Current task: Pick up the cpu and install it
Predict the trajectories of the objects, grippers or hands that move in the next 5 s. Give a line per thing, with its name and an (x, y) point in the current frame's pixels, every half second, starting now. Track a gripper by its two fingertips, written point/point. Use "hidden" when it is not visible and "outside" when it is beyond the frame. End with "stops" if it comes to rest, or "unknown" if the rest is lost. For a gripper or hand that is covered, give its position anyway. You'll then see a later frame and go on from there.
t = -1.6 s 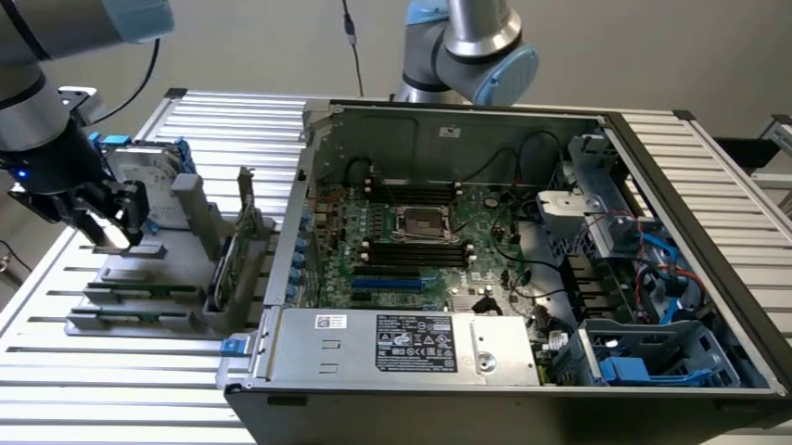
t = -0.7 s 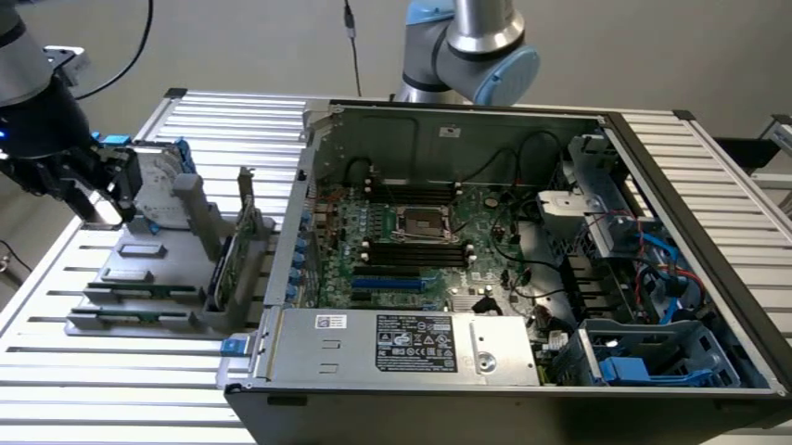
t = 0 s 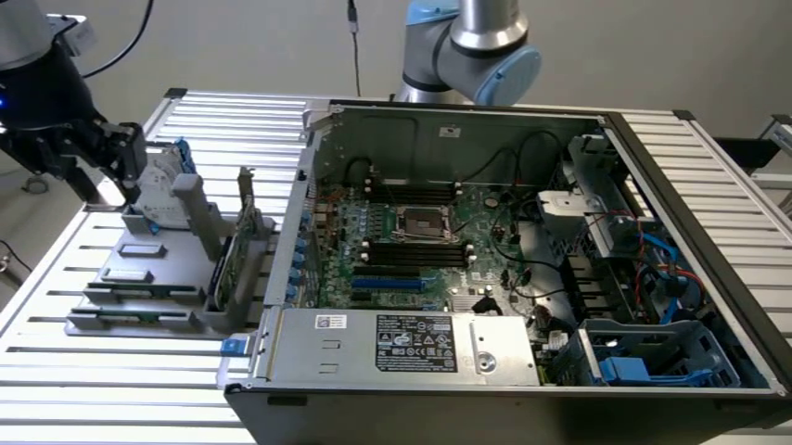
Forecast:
square silver CPU chip: (108, 197) (115, 182) (126, 169) (141, 159) (156, 149) (171, 139) (187, 131) (205, 128) (223, 125) (241, 123) (259, 120)
gripper: (135, 200)/(96, 198) (142, 186)/(102, 184) (153, 171)/(112, 169) (167, 155)/(123, 153) (183, 141)/(138, 139) (201, 137)/(156, 134) (217, 135)/(172, 132) (234, 133)/(190, 130) (252, 130)/(208, 127) (269, 128)/(226, 125) (286, 126)/(243, 123)

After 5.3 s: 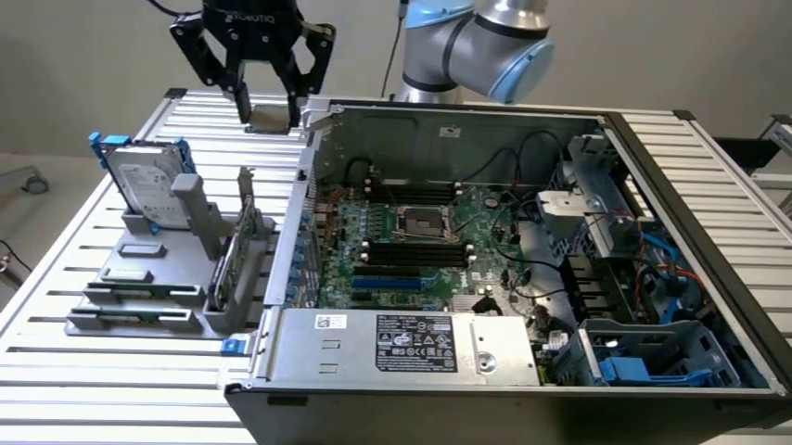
square silver CPU chip: (269, 119) (285, 117) (302, 115) (318, 112) (334, 110) (351, 109) (369, 111) (387, 115) (405, 120) (419, 126) (421, 132)
gripper: (296, 125)/(254, 122) (312, 123)/(270, 120) (328, 121)/(286, 118) (343, 119)/(301, 116) (357, 117)/(316, 113) (373, 115)/(332, 111) (390, 117)/(350, 113) (408, 121)/(370, 118) (427, 126)/(389, 122) (437, 132)/(400, 128) (438, 138)/(402, 134)

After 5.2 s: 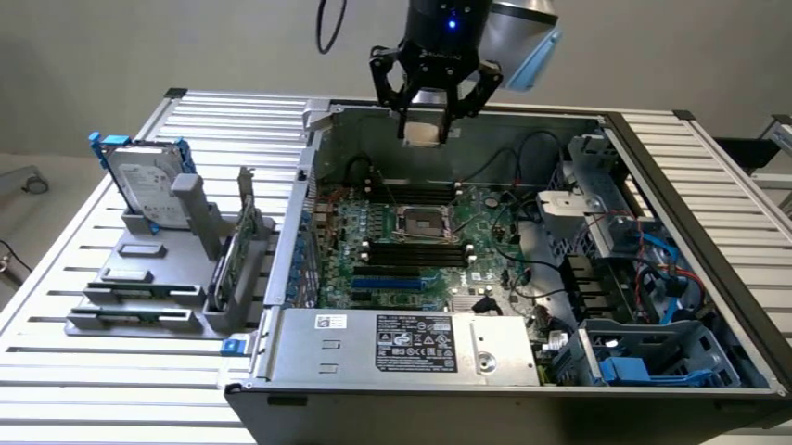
square silver CPU chip: (422, 135) (425, 137) (428, 140) (430, 142) (433, 145) (434, 146) (434, 146) (434, 146) (433, 149) stops
gripper: (439, 140)/(403, 137) (440, 143)/(405, 140) (444, 145)/(410, 142) (449, 147)/(415, 144) (450, 150)/(416, 148) (450, 150)/(416, 148) (450, 150)/(416, 148) (450, 150)/(416, 148) (450, 152)/(416, 149) stops

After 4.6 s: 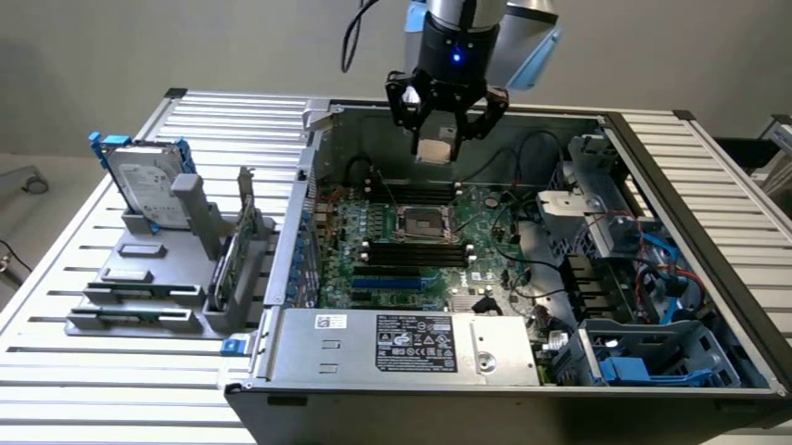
gripper: (450, 157)/(417, 152) (451, 159)/(418, 152) (452, 160)/(419, 152) (452, 162)/(420, 151) (453, 163)/(422, 151) (453, 165)/(424, 151) (453, 167)/(425, 151) (453, 169)/(427, 152) (453, 171)/(429, 153) stops

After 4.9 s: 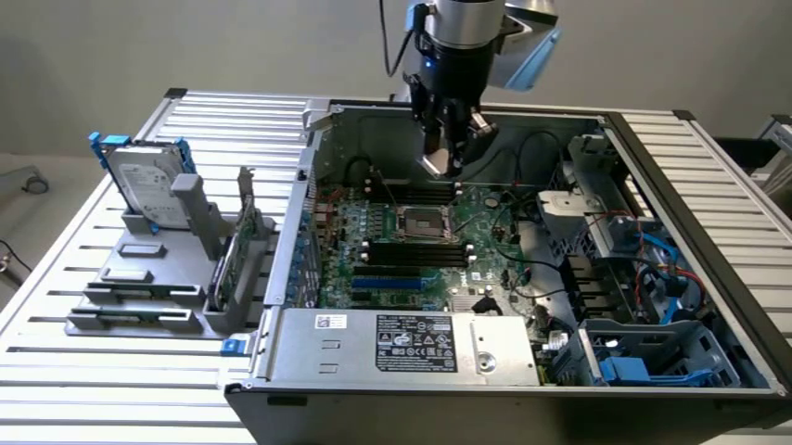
square silver CPU chip: (438, 163) (438, 165) (438, 166) (439, 168) (439, 170) (438, 171) (435, 173) (433, 175) (430, 177) (427, 179) (424, 184)
gripper: (452, 175)/(433, 155) (452, 177)/(434, 156) (451, 178)/(436, 157) (450, 180)/(437, 158) (450, 182)/(439, 160) (448, 183)/(439, 161) (444, 184)/(438, 161) (441, 185)/(437, 162) (439, 188)/(437, 165) (429, 193)/(428, 170) (422, 198)/(420, 175)

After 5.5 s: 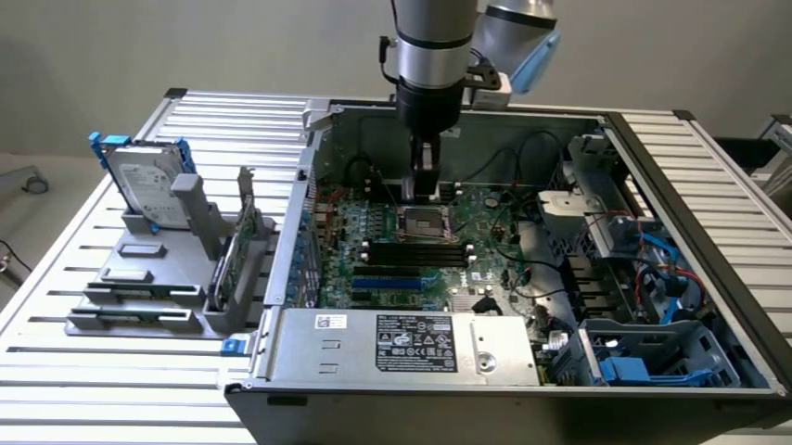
square silver CPU chip: (421, 189) (421, 193) (422, 197) (423, 201) (423, 207) (423, 211) (423, 214) stops
gripper: (421, 202)/(420, 179) (423, 206)/(421, 183) (424, 209)/(423, 186) (425, 214)/(424, 191) (425, 219)/(424, 196) (425, 221)/(424, 198) (425, 224)/(424, 201) (425, 227)/(424, 204) stops

